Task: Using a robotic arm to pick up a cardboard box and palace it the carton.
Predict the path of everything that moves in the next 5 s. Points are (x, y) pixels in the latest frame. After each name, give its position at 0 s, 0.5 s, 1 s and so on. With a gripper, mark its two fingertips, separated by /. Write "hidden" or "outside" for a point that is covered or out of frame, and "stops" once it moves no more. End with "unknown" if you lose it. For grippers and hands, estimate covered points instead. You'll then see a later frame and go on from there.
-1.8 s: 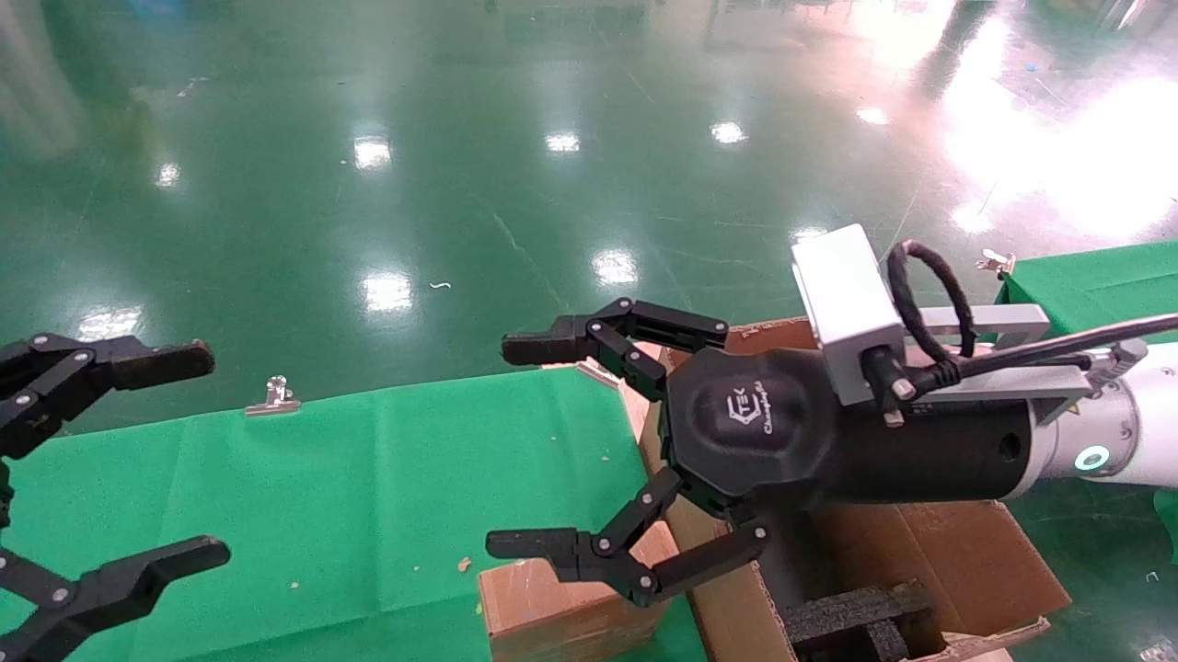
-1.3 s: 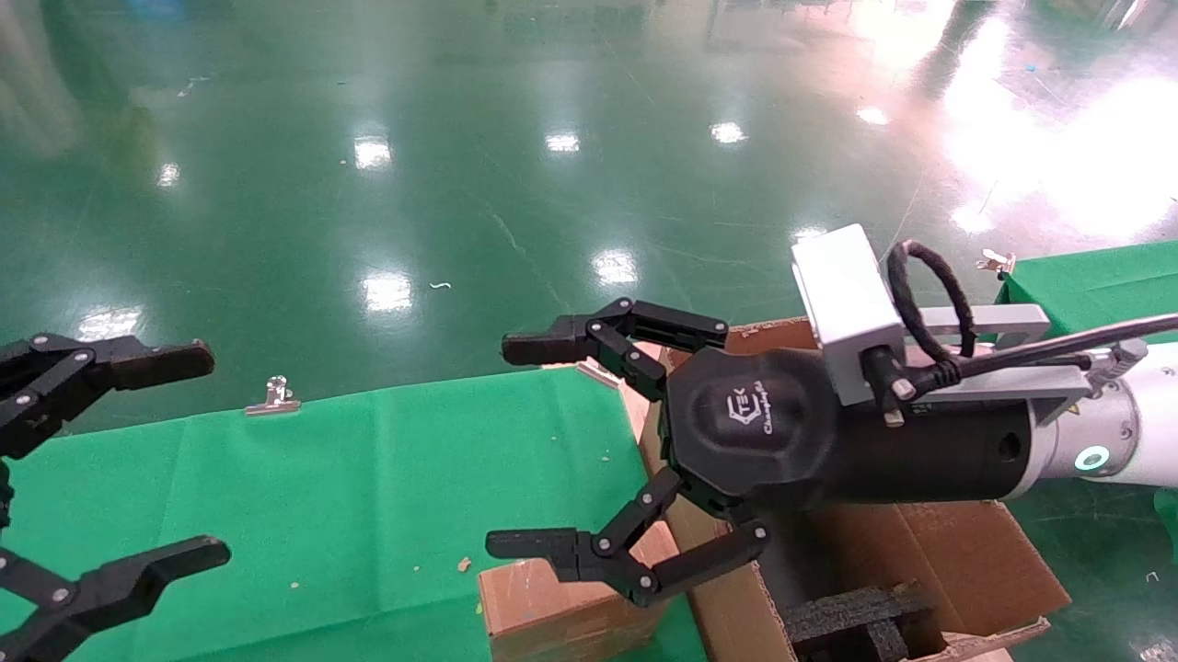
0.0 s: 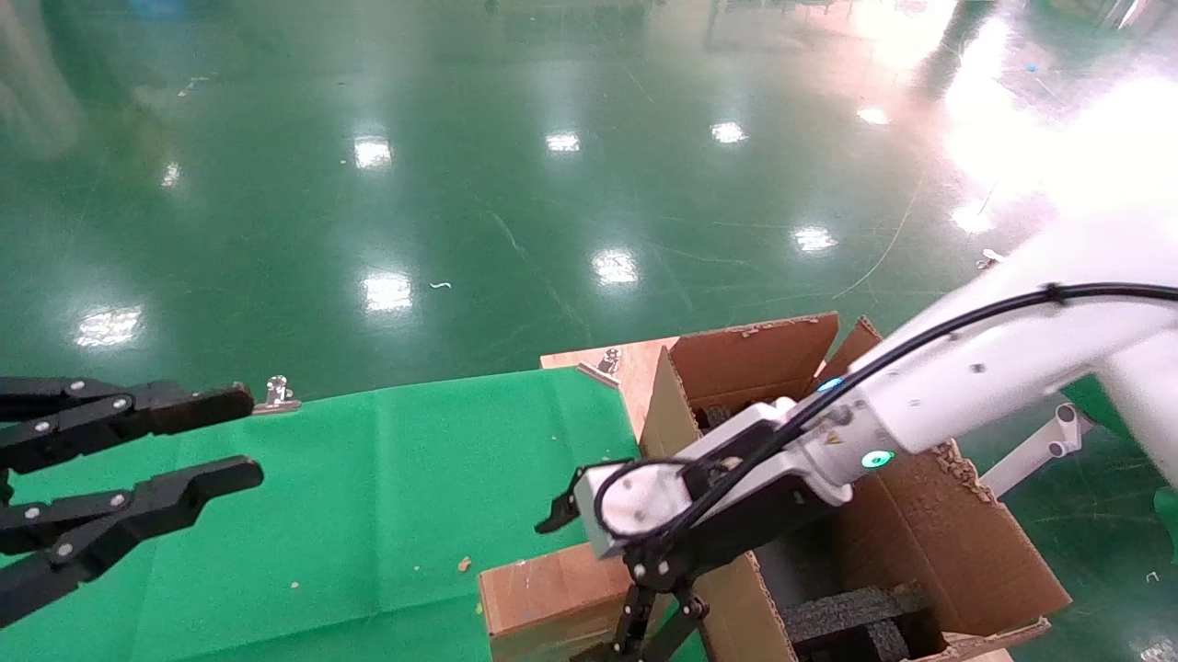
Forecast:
small cardboard box: (578, 603) (578, 603) (578, 603) (579, 601) (585, 592) (615, 543) (680, 434) (745, 326) (836, 390) (926, 454) (937, 458)
left gripper: (250, 399)/(261, 471) (248, 394)/(260, 479) (245, 389)/(259, 488) (239, 381)/(254, 501) (222, 367)/(238, 531) (212, 359)/(228, 550) stops
right gripper: (537, 530)/(569, 660) (544, 534)/(581, 651) (551, 537)/(592, 642) (559, 541)/(603, 630) (573, 544)/(607, 609) (620, 503)/(644, 551) (716, 396)/(732, 440) (812, 289)/(819, 329) (881, 348)/(886, 387) (950, 408)/(953, 445) (966, 430)/(970, 458)

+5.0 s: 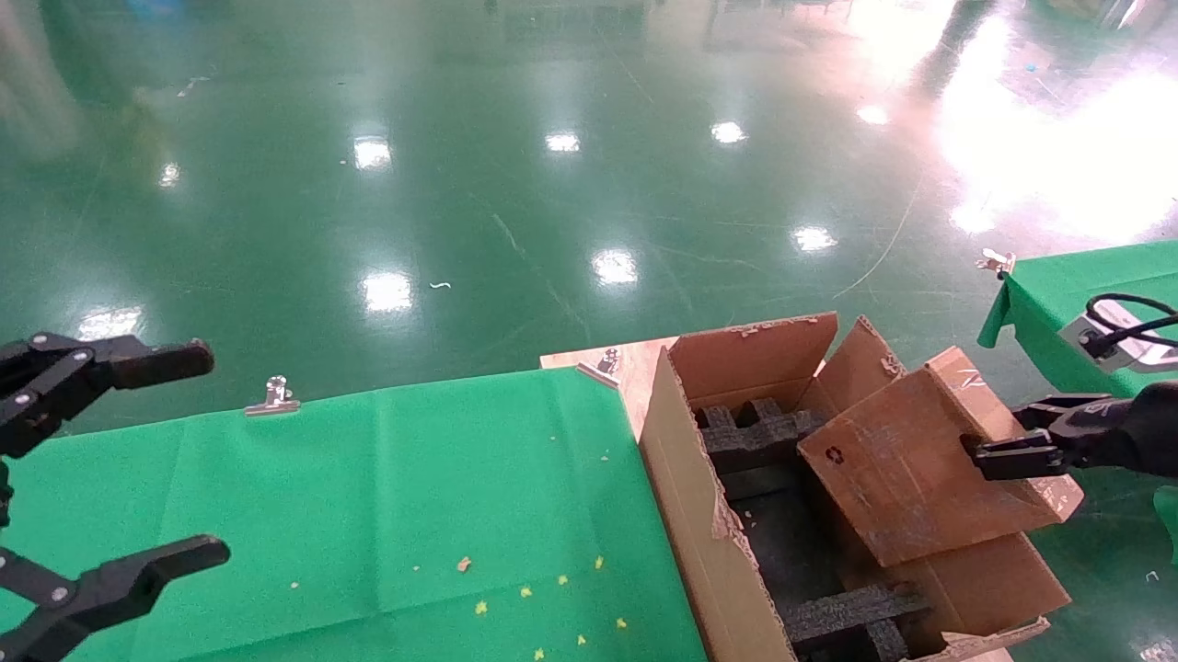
small cardboard box: (937, 458) (922, 464) (910, 464) (905, 459) (899, 463) (887, 479) (877, 495) (872, 506) (866, 516) (850, 523) (841, 528)
right gripper: (966, 430)/(970, 458) (949, 432)/(952, 458) (922, 428)/(926, 451) (897, 422)/(902, 442) (883, 430)/(886, 448) (869, 453)/(865, 470) (858, 474)/(848, 490) (859, 487)/(845, 506) (859, 493)/(841, 513) (853, 469)/(833, 488) (814, 405)/(778, 438)

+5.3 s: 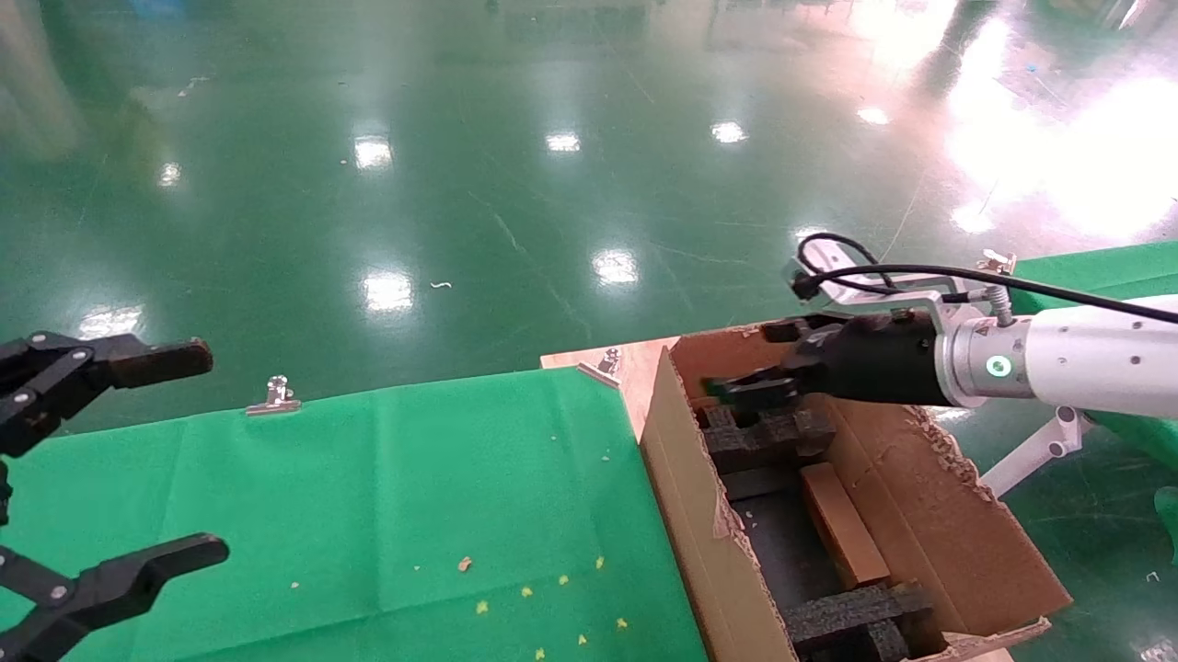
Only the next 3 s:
right gripper: (760, 331)/(703, 386) (700, 366)/(645, 423) (641, 369)/(592, 448) (581, 364)/(540, 471) (522, 360)/(489, 494) (504, 351)/(483, 529) (504, 349)/(488, 547)

